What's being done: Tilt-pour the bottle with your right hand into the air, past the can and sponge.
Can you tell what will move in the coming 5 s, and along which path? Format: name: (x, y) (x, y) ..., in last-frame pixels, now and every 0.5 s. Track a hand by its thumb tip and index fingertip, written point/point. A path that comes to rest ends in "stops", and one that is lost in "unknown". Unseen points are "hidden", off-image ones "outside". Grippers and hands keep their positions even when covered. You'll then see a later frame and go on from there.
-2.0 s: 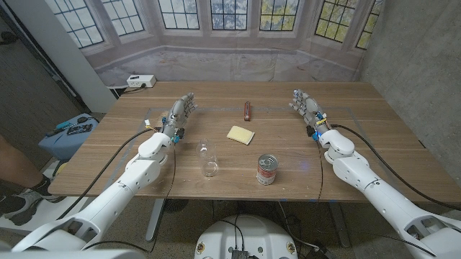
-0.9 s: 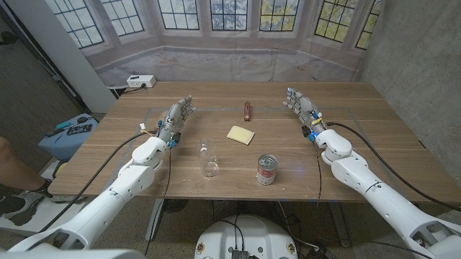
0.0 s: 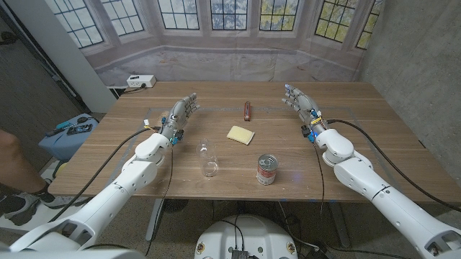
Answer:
right robot hand: (286, 86)/(287, 86) (286, 83)/(286, 85) (284, 83)/(285, 84) (281, 84)/(282, 84) (279, 86)/(280, 85) (275, 90)/(277, 88) (270, 97)/(272, 93) (265, 103)/(266, 97) (259, 108)/(261, 101) (254, 112)/(256, 104) (249, 116)/(251, 106)

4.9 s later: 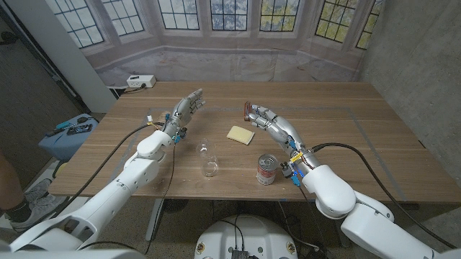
left robot hand: (192, 96)/(202, 89) (190, 97)/(199, 90) (187, 98)/(197, 91) (184, 98)/(194, 91) (181, 97)/(191, 90) (179, 96)/(189, 89) stops
right robot hand: (249, 115)/(251, 106) (247, 119)/(249, 109) (244, 123)/(246, 111) (240, 126)/(243, 114) (232, 130)/(237, 115) (224, 133)/(232, 117) (216, 137)/(224, 119) (210, 142)/(217, 122) (204, 145)/(214, 124) (202, 148)/(212, 127) (200, 151)/(210, 129)

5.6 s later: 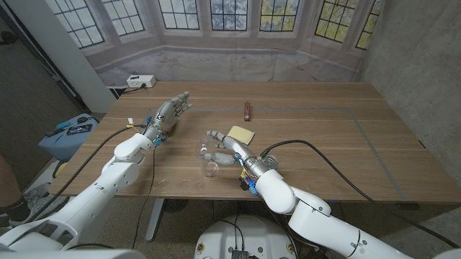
right robot hand: (198, 155)/(207, 132) (197, 159)/(205, 135) (196, 161)/(204, 135) (194, 163)/(202, 135) (193, 163)/(200, 136) (193, 164)/(199, 138) (193, 165)/(199, 140) (193, 165)/(198, 142) (194, 164)/(196, 142) stops

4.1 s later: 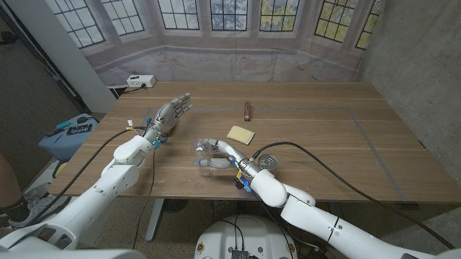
clear plastic bottle: (203, 158) (204, 156) (205, 154) (206, 153) (207, 151) (207, 149) (209, 146) (212, 144) (215, 141) (218, 139) (219, 137)
left robot hand: (177, 100)/(189, 94) (178, 100)/(190, 93) (179, 100)/(191, 93) (180, 99)/(192, 93) (181, 99)/(193, 93) (181, 99)/(193, 92) (182, 99)/(194, 92) (184, 99)/(196, 92) (187, 98)/(198, 92) stops
right robot hand: (194, 163)/(196, 142) (194, 162)/(196, 140) (195, 160)/(197, 139) (196, 158)/(197, 137) (196, 157)/(197, 136) (197, 156)/(197, 134) (199, 154)/(198, 132) (201, 152)/(199, 129) (204, 151)/(202, 128) (207, 150)/(205, 126) (208, 148)/(205, 125)

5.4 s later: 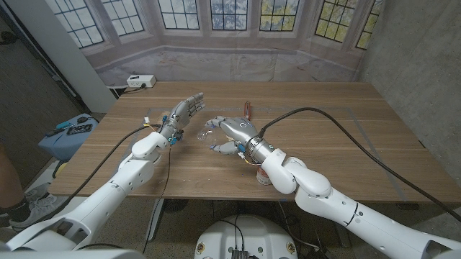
clear plastic bottle: (220, 136) (220, 133) (220, 131) (220, 129) (220, 127) (220, 126) (221, 124) (223, 123) stops
right robot hand: (210, 147)/(205, 124) (211, 145)/(204, 122) (213, 144)/(204, 120) (214, 142)/(203, 120) (215, 138)/(203, 118) (216, 137)/(203, 117) (219, 136)/(205, 117) (222, 135)/(206, 117) (224, 134)/(208, 119) stops

